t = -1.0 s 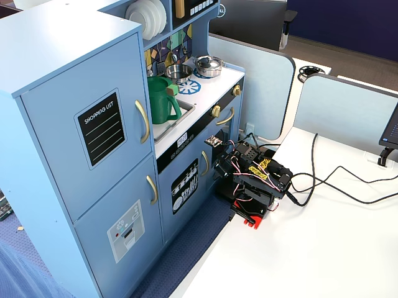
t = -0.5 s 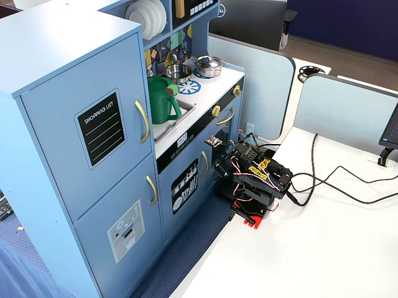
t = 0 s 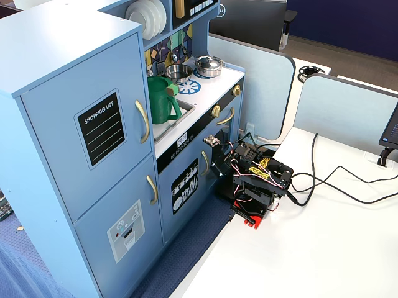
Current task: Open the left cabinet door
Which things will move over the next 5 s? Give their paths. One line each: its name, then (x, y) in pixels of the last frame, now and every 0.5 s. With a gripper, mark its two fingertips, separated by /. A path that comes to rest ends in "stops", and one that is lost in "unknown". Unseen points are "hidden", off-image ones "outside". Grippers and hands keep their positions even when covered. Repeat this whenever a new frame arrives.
blue cabinet door with shopping list: (94, 125) (94, 125) (94, 125) (96, 127) (106, 132) (106, 132) (105, 131) (115, 142) (118, 148) stops
black robot gripper: (219, 179)/(217, 177) (172, 158)/(173, 155) (157, 139)/(157, 127) (149, 142)/(148, 127) (156, 156)/(152, 140) (166, 141)/(164, 126) (162, 134)/(162, 120) (167, 158)/(165, 143) (171, 167)/(169, 154) (191, 164)/(190, 159) (210, 173)/(209, 171)

